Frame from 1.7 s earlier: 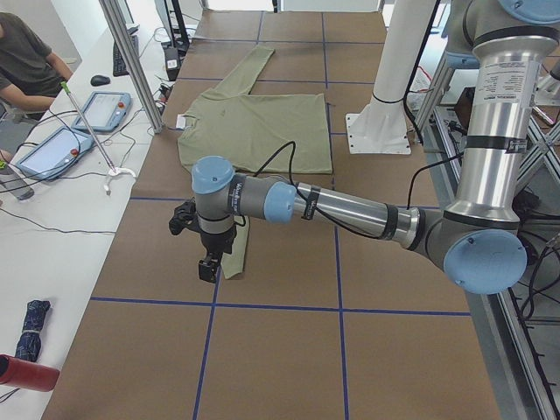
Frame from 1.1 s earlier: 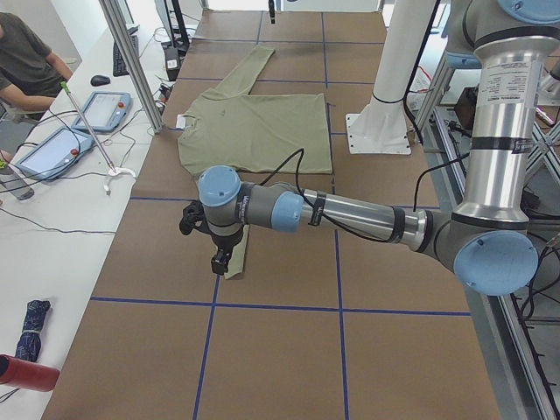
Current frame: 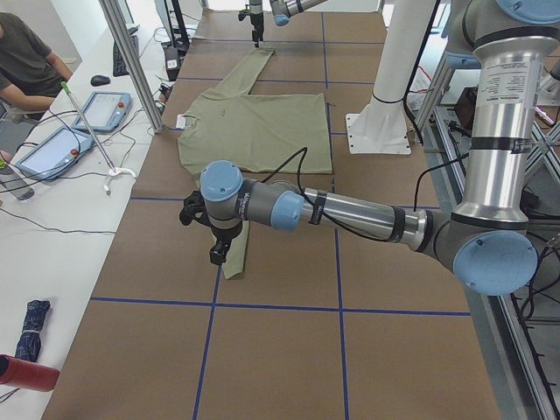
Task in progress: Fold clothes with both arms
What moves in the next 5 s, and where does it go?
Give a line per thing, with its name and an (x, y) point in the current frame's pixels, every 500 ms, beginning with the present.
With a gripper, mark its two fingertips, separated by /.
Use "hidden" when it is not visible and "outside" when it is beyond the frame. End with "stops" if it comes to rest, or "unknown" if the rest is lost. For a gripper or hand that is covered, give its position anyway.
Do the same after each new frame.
robot's right gripper: (259, 49)/(263, 43) (259, 51)/(263, 45) (259, 52)/(262, 47) (259, 50)/(260, 49) (256, 46)/(256, 46) (247, 55)/(248, 55) (233, 81)/(233, 81) (223, 112)/(223, 112) (224, 134)/(224, 134) (223, 142)/(224, 141) (224, 146)/(224, 145)

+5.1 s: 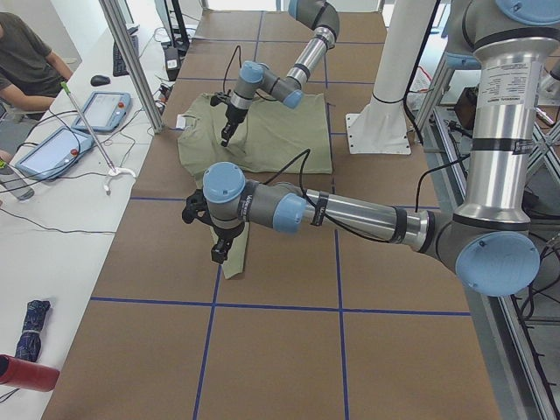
robot's left gripper: (224, 257)/(238, 230) (225, 257)/(239, 230) (227, 254)/(240, 227) (229, 259)/(241, 232) (228, 271)/(236, 246) (226, 273)/(232, 252) (225, 281)/(230, 261) (227, 282)/(231, 266) (229, 281)/(232, 267) (230, 278)/(232, 270) (232, 257)/(232, 257)
robot's right gripper: (224, 146)/(224, 146) (224, 149)/(225, 147) (222, 150)/(231, 143) (229, 130)/(240, 125) (235, 101)/(243, 96) (241, 89)/(248, 84) (242, 88)/(249, 83) (242, 86)/(249, 82) (242, 86)/(249, 81) (243, 85)/(250, 81) (246, 83)/(253, 79)

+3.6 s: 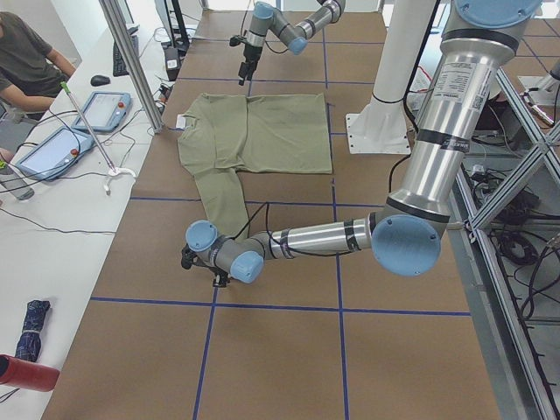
olive green long-sleeve shirt: (247, 147) (247, 147) (247, 146) (247, 146) (248, 143) (250, 139) (251, 137) stops
robot's left gripper: (227, 281)/(231, 266) (229, 281)/(232, 267) (230, 277)/(232, 270) (232, 253)/(232, 253) (230, 192)/(230, 192) (240, 120)/(240, 120) (230, 96)/(230, 96) (237, 89)/(237, 89) (245, 89)/(245, 88) (248, 91)/(246, 78) (252, 108)/(251, 94)
robot's right gripper: (242, 86)/(249, 82) (242, 86)/(249, 81) (243, 85)/(250, 81) (247, 82)/(254, 78) (253, 73)/(259, 69) (255, 68)/(262, 63) (256, 67)/(263, 62) (260, 58)/(265, 52) (263, 53)/(268, 48) (264, 54)/(269, 49) (275, 71)/(280, 67)

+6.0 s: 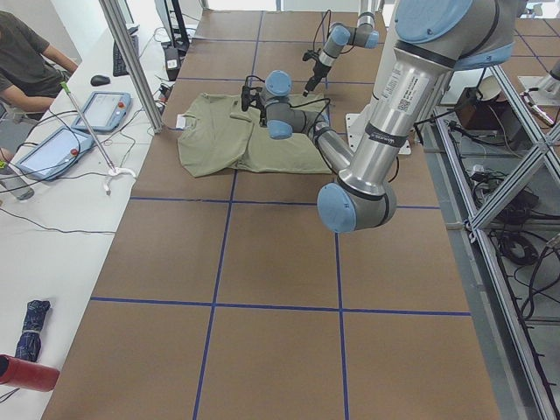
robot's left gripper: (261, 123)/(262, 108) (262, 124)/(262, 108) (262, 125)/(262, 109) (262, 125)/(262, 110) (262, 125)/(262, 110) (264, 128)/(263, 112) (291, 148)/(287, 134) (314, 171)/(309, 158) (322, 173)/(318, 163) (328, 173)/(324, 165) (328, 168)/(328, 168)
robot's right gripper: (305, 97)/(311, 92) (312, 100)/(318, 94) (317, 99)/(322, 94) (321, 99)/(325, 94) (323, 98)/(324, 98) (324, 94)/(325, 94) stops

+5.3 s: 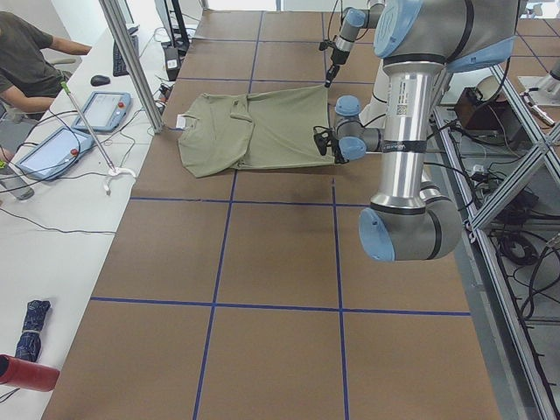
olive green long-sleeve shirt: (255, 131) (255, 132) (251, 133) (240, 134) (234, 134) stops
robot's left gripper: (337, 162)/(337, 162) (344, 141)/(344, 141) (304, 129)/(304, 129) (262, 139)/(262, 139) (230, 151)/(230, 151) (213, 159)/(213, 159) (209, 167)/(209, 167) (207, 169)/(207, 169) (207, 173)/(206, 169) (206, 168)/(204, 159) (206, 163)/(205, 153)
robot's right gripper: (327, 88)/(328, 88) (330, 78)/(330, 78) (309, 72)/(309, 72) (274, 74)/(274, 74) (239, 79)/(239, 79) (223, 85)/(224, 85) (219, 90)/(219, 89) (219, 92)/(220, 92) (217, 94)/(221, 91) (229, 90)/(235, 86) (256, 92)/(264, 89)

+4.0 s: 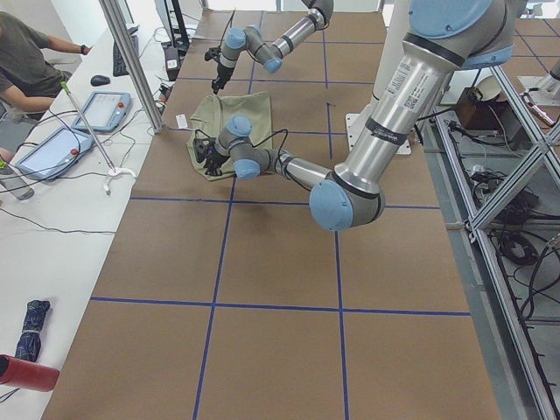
olive green long-sleeve shirt: (229, 135) (229, 135) (229, 135) (229, 135) (229, 135) (231, 134) (240, 130) (259, 123) (279, 116) (289, 113) (289, 113)
robot's left gripper: (207, 173)/(206, 169) (206, 168)/(204, 159) (206, 163)/(205, 153) (206, 163)/(205, 153) (206, 164)/(205, 154) (206, 164)/(205, 154) (212, 158)/(211, 148) (241, 145)/(239, 134) (272, 135)/(269, 125) (287, 151)/(283, 141) (290, 159)/(286, 150)
robot's right gripper: (218, 94)/(221, 91) (228, 90)/(234, 86) (255, 92)/(263, 89) (262, 94)/(270, 91) (264, 96)/(271, 94) (268, 93)/(268, 93) (288, 85)/(288, 85) (332, 85)/(332, 85) (350, 86)/(351, 85) (325, 78)/(334, 74) (312, 75)/(322, 72)

